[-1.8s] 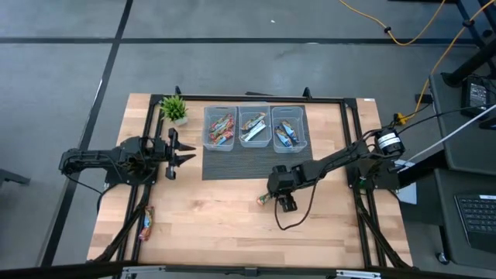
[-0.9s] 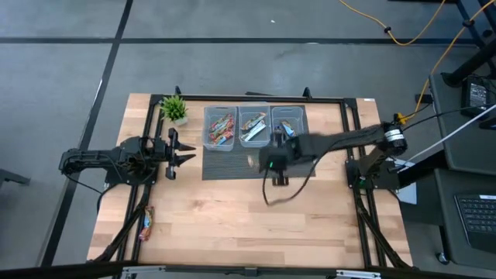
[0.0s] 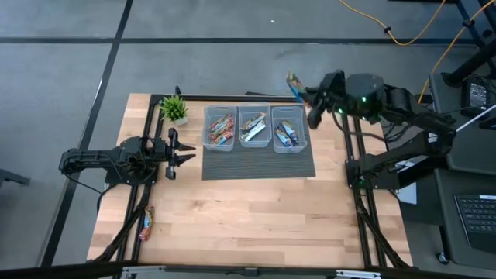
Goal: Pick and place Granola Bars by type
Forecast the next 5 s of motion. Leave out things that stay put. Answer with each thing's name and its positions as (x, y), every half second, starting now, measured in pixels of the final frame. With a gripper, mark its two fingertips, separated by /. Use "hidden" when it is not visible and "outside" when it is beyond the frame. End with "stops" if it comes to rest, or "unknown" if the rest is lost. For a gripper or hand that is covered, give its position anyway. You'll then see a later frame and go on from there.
teal and tan granola bar: (295, 87) (269, 76) (253, 102) (254, 113) (255, 124) (255, 130) stops
robot's left gripper: (196, 149)/(195, 155) (196, 149)/(195, 155) (196, 149)/(195, 155) (196, 149)/(195, 155) (196, 149)/(195, 155) (196, 149)/(195, 155) (193, 140)/(193, 145) (175, 120)/(175, 126) (187, 154)/(186, 159) (161, 192)/(160, 199) (143, 207)/(143, 220)
robot's right gripper: (298, 95)/(300, 92) (273, 81)/(274, 79) (262, 106)/(262, 105) (259, 119)/(260, 117) (257, 123)/(260, 116) (273, 112)/(277, 103) (326, 111)/(330, 103) (316, 127)/(318, 118) stops

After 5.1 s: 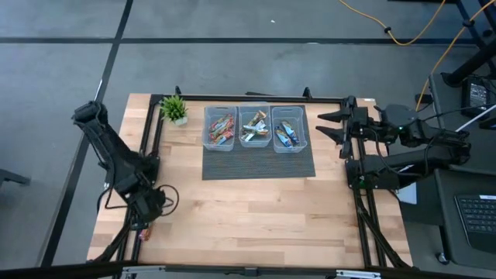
red granola bar: (146, 223) hidden hidden hidden hidden hidden hidden (231, 143) (235, 106) (231, 76) (217, 87)
robot's left gripper: (141, 208)/(141, 221) (150, 210)/(146, 224) (155, 212)/(147, 225) (155, 217)/(147, 229) (150, 223)/(147, 227) (163, 220)/(163, 221) (190, 197)/(189, 198) (224, 154)/(224, 155) (229, 95)/(229, 96) (225, 72)/(226, 73) (214, 82)/(214, 83)

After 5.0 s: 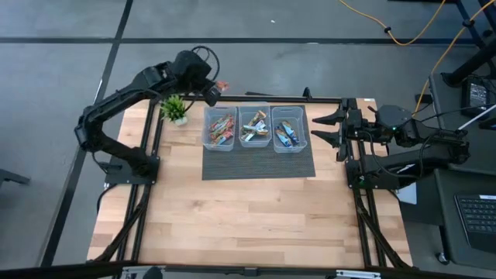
red granola bar: (217, 87) (219, 114) (219, 122) (219, 128) stops
robot's left gripper: (214, 82)/(214, 83) (223, 105)/(223, 105) (221, 112)/(222, 114) (225, 108)/(228, 112) (197, 97)/(199, 101) (208, 127)/(209, 132) (202, 141)/(202, 145) (202, 143)/(203, 147) (197, 146)/(196, 150) (200, 158)/(199, 163) (200, 159)/(199, 163)
robot's right gripper: (311, 131)/(312, 121) (311, 131)/(312, 121) (311, 133)/(312, 123) (311, 135)/(312, 124) (311, 133)/(312, 123) (312, 131)/(313, 120) (312, 131)/(312, 121) (312, 130)/(313, 119) (310, 131)/(311, 121) (299, 135)/(300, 125) (298, 144)/(299, 135)

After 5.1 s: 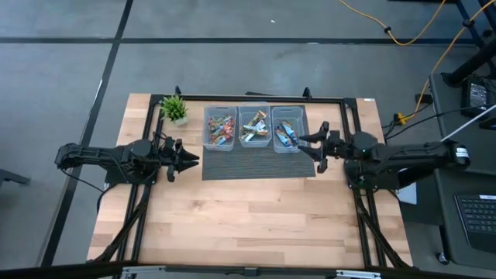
robot's right gripper: (298, 146)/(299, 137) (304, 159)/(302, 151) (304, 165)/(303, 156) (312, 162)/(311, 153) stops

